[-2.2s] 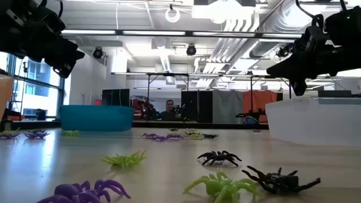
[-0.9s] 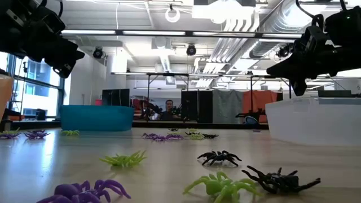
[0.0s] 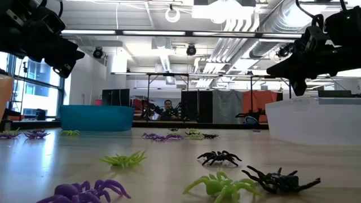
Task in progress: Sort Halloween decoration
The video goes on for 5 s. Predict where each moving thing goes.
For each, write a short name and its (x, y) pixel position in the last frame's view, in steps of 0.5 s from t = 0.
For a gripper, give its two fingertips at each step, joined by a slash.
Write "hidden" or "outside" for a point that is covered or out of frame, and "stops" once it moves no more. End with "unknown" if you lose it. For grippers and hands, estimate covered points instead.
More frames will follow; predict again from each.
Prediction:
robot's left gripper: (82, 55)/(77, 49) (82, 55)/(77, 49) (82, 55)/(77, 49) (82, 55)/(77, 49) (82, 55)/(77, 49) (82, 55)/(77, 49) (82, 55)/(77, 49) (82, 55)/(77, 49) (88, 55)/(84, 49) (95, 39)/(92, 32) (96, 41)/(94, 34)

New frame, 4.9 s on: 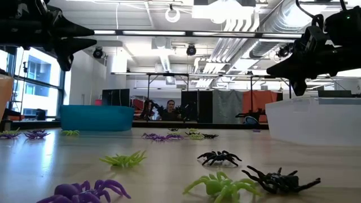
robot's left gripper: (96, 41)/(94, 34) (97, 34)/(94, 27) (97, 29)/(95, 22) (100, 36)/(99, 29) (117, 13)/(116, 9) (140, 29)/(140, 26) (143, 28)/(143, 26) (146, 22)/(146, 20) stops
robot's right gripper: (266, 73)/(266, 73) (266, 73)/(266, 73) (266, 73)/(266, 73) (266, 73)/(266, 73) (266, 73)/(266, 73) (266, 73)/(266, 73) (266, 73)/(266, 73) (265, 75)/(265, 75) (267, 87)/(267, 87) stops

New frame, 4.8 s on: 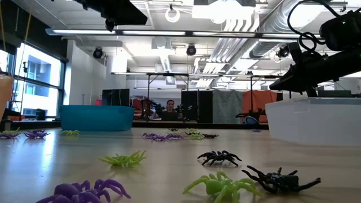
robot's left gripper: (146, 22)/(147, 20) (147, 21)/(147, 19) (148, 18)/(148, 16) (148, 18)/(148, 17) (145, 25)/(146, 24) (143, 32)/(144, 30) (143, 35)/(144, 34) stops
robot's right gripper: (269, 89)/(269, 89) (269, 89)/(269, 89) (267, 85)/(267, 85) (276, 78)/(276, 78) (269, 98)/(275, 100) (269, 121)/(275, 121) (267, 128)/(273, 127) (271, 130)/(276, 130) (276, 137)/(280, 137) (281, 132)/(281, 132) (271, 115)/(271, 115)

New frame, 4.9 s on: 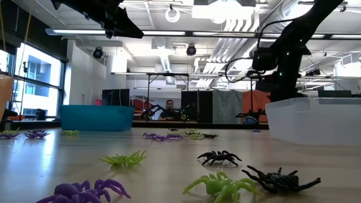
purple toy spider: hidden (267, 82) (296, 87) (314, 89) hidden hidden hidden hidden hidden hidden hidden
purple toy spider: (257, 131) (257, 131) (257, 131) (257, 131) (257, 131) (257, 131) (257, 131) (259, 125) (261, 120) (263, 114) hidden
robot's left gripper: (143, 36)/(143, 35) (143, 36)/(143, 35) (143, 36)/(144, 35) (143, 36)/(144, 35) (143, 36)/(143, 35) (139, 43)/(140, 42) (135, 49)/(136, 49) (133, 52)/(134, 52) stops
robot's right gripper: (275, 120)/(275, 120) (270, 81)/(270, 81) (320, 88)/(320, 88) (317, 87)/(323, 91) (272, 84)/(277, 87) (256, 117)/(260, 118) (254, 127)/(257, 126) (259, 136)/(261, 135) (263, 135)/(263, 135) (262, 111)/(262, 111) (283, 68)/(283, 68)

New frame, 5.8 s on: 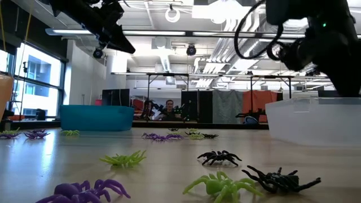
robot's left gripper: (134, 52)/(135, 51) (133, 54)/(134, 53) (131, 56)/(132, 55) (132, 56)/(132, 55) (133, 54)/(133, 53) (133, 53)/(134, 52) (133, 54)/(134, 52) (134, 52)/(135, 50) (135, 50)/(136, 48) (136, 45)/(137, 42) (136, 44)/(137, 42)
robot's right gripper: (354, 107)/(354, 107) (352, 114)/(355, 113) (350, 50)/(354, 55) outside outside outside outside outside outside outside outside

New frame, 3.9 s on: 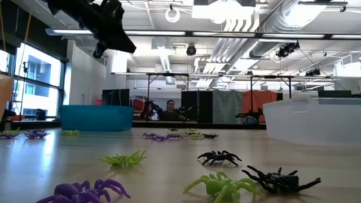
translucent white plastic bin: (315, 121) (318, 120) (321, 119) (323, 122) stops
robot's left gripper: (135, 51)/(136, 49) (136, 45)/(137, 43) (136, 44)/(137, 41) (136, 44)/(137, 41) (136, 44)/(137, 41) (135, 43)/(136, 41) (133, 43)/(134, 40) (123, 19)/(123, 15) (123, 19)/(123, 16) (123, 19)/(123, 16) (121, 22)/(122, 19)
robot's right gripper: outside outside outside outside outside (248, 69)/(248, 69) (155, 50)/(155, 50) (53, 24)/(53, 24) outside outside outside/(25, 23)

